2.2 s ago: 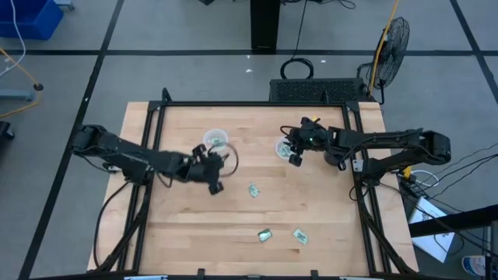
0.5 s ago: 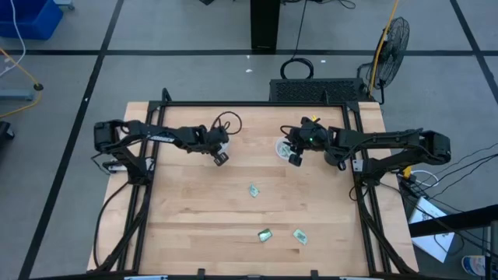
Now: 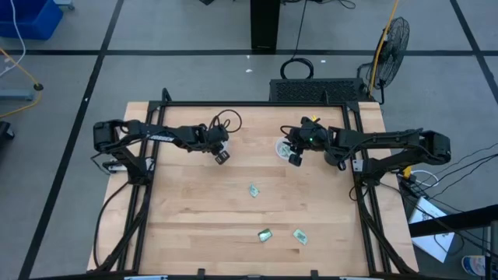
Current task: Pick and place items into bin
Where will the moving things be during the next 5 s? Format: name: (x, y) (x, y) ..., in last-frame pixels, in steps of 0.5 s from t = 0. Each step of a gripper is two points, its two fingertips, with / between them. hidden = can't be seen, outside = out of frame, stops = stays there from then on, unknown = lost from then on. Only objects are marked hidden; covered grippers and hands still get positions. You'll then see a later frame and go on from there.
green and white packet: (300, 236) (300, 236) (300, 236) (300, 236) (300, 236) (300, 236) (300, 236) (300, 236) (299, 234) (300, 229) (293, 172)
robot's left gripper: (219, 143)/(221, 145) (228, 137)/(230, 140) (239, 135)/(241, 138) (242, 149)/(244, 153) (245, 167)/(247, 171) (253, 178)/(254, 182) stops
robot's right gripper: (283, 141)/(285, 137) (282, 144)/(284, 140) (288, 172)/(288, 167) (283, 199)/(282, 194) (281, 200)/(280, 195) (294, 214)/(292, 209) (300, 230)/(297, 222) (299, 235)/(295, 227) (297, 231)/(296, 227) (295, 227)/(295, 227) (291, 167)/(291, 167)

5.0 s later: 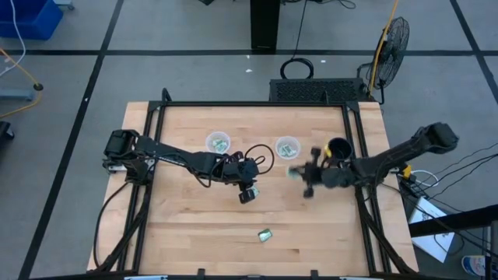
green and white packet: (293, 172) (292, 144) (290, 146) stops
robot's left gripper: (255, 176)/(256, 180) (257, 176)/(258, 180) (257, 176)/(258, 180) (256, 176)/(258, 180) (256, 176)/(257, 180) (253, 175)/(254, 179) (251, 181)/(253, 184) (250, 181)/(252, 185) (250, 183)/(252, 186) (251, 184)/(251, 184) (231, 149)/(231, 149)
robot's right gripper: (291, 167)/(291, 167) (292, 141)/(292, 141) (286, 145)/(286, 145) (286, 144)/(286, 144) (285, 148)/(286, 144) (284, 143)/(285, 138) (285, 169)/(285, 164) stops

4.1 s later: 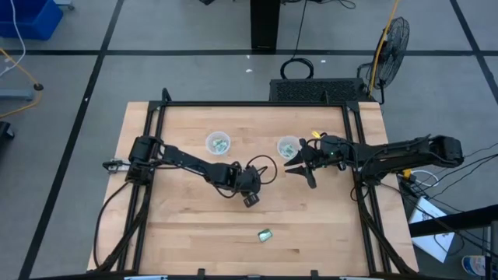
robot's left gripper: (250, 183)/(251, 186) (250, 182)/(250, 182) (228, 143)/(228, 143) (221, 137)/(221, 138) (220, 143)/(220, 144) (216, 142)/(217, 143) (216, 142)/(217, 143) (217, 142)/(220, 146) (231, 142)/(234, 145) (234, 149)/(236, 153) (235, 154)/(237, 158)
robot's right gripper: (285, 170)/(284, 165) (285, 170)/(284, 165) (285, 169)/(284, 164) (285, 169)/(284, 164) (285, 169)/(284, 164) (285, 169)/(284, 164) (285, 169)/(284, 164) (287, 175)/(286, 170) (288, 205)/(285, 200) (273, 237)/(268, 228) (264, 232)/(262, 224)

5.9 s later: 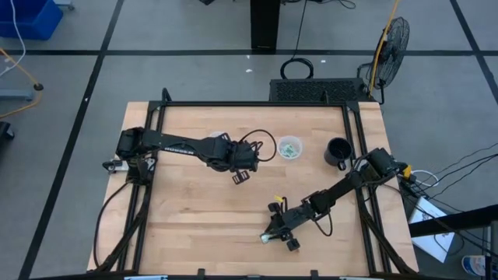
shiny green packet: (266, 237) (268, 227) (283, 189) (291, 152) stops
robot's left gripper: (235, 154)/(237, 158) (235, 154)/(237, 158) (235, 154)/(237, 158) (235, 154)/(237, 158) (239, 154)/(241, 158) (241, 153)/(243, 157) (230, 150)/(232, 154) (201, 129)/(204, 133) (172, 134)/(175, 137) (183, 144)/(185, 147) (182, 145)/(184, 148)
robot's right gripper: (269, 236)/(267, 229) (268, 229)/(267, 229) (286, 188)/(286, 188) (294, 150)/(294, 150) (291, 146)/(291, 145) (290, 147)/(291, 142) (297, 142)/(299, 137) (306, 148)/(307, 143) (308, 158)/(308, 153) (308, 165)/(307, 160) (318, 166)/(317, 161)

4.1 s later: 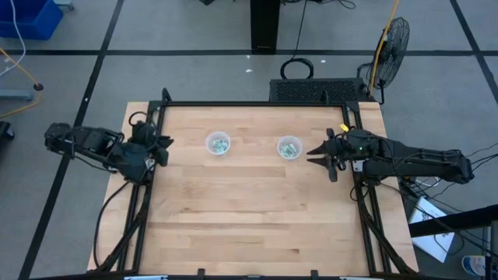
robot's left gripper: (172, 137)/(175, 140) (184, 145)/(186, 149) (181, 146)/(183, 149) (182, 150)/(184, 154) (196, 178)/(195, 183) (193, 168)/(192, 174) stops
robot's right gripper: (308, 158)/(308, 153) (310, 165)/(309, 160) (320, 166)/(318, 161) (315, 166)/(314, 161) stops

